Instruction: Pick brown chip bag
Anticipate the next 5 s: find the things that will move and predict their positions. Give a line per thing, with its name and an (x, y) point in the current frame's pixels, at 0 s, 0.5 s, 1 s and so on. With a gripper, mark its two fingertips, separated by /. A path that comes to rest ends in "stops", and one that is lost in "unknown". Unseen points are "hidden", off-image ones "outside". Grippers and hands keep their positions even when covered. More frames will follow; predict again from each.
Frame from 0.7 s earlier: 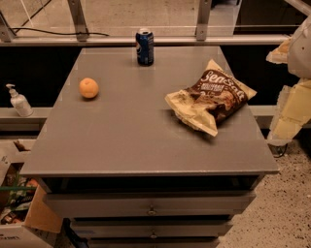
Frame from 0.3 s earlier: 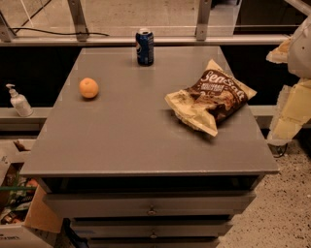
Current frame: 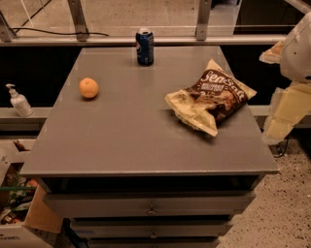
brown chip bag: (210, 98) (210, 98) (210, 98) (210, 98) (210, 98) (211, 96) (211, 94) (209, 91) (199, 81) (189, 69) (184, 57)
robot gripper with yellow fingers: (260, 59)/(268, 142) (237, 55)/(249, 131) (215, 55)/(231, 126) (197, 59)/(216, 125) (184, 66)/(207, 126) (187, 74)/(203, 119) (190, 81)/(200, 112) (190, 84)/(196, 104) (184, 68)/(188, 87) (179, 48)/(180, 67) (177, 33)/(177, 54)

